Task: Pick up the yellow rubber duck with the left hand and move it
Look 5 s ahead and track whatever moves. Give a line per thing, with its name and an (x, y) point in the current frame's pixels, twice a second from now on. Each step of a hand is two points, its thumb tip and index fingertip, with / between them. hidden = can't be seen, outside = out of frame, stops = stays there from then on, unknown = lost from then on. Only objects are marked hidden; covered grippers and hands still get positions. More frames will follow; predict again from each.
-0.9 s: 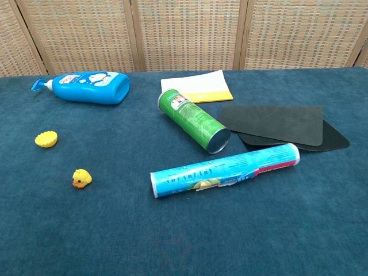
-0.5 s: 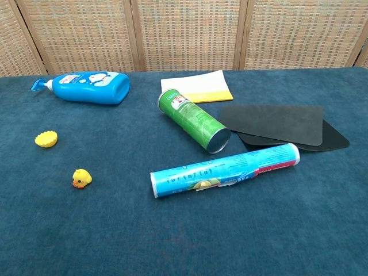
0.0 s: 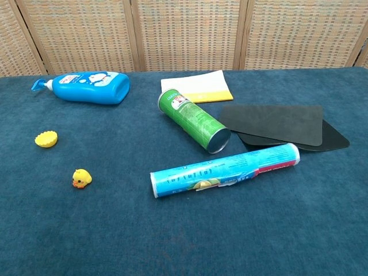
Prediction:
yellow rubber duck: (82, 179) (82, 179) (82, 179) (82, 179) (82, 179) (81, 180) (72, 168) (37, 137) (9, 123) (28, 128) (37, 131)
left robot hand: outside (1, 179)/(33, 126) (57, 185)/(80, 150) (69, 182)/(87, 157) (70, 186)/(83, 165) (73, 187)/(82, 169) (66, 174)/(72, 160) (32, 143)/(36, 129) (4, 129)/(6, 116) (24, 133)/(25, 121) (32, 137)/(36, 123)

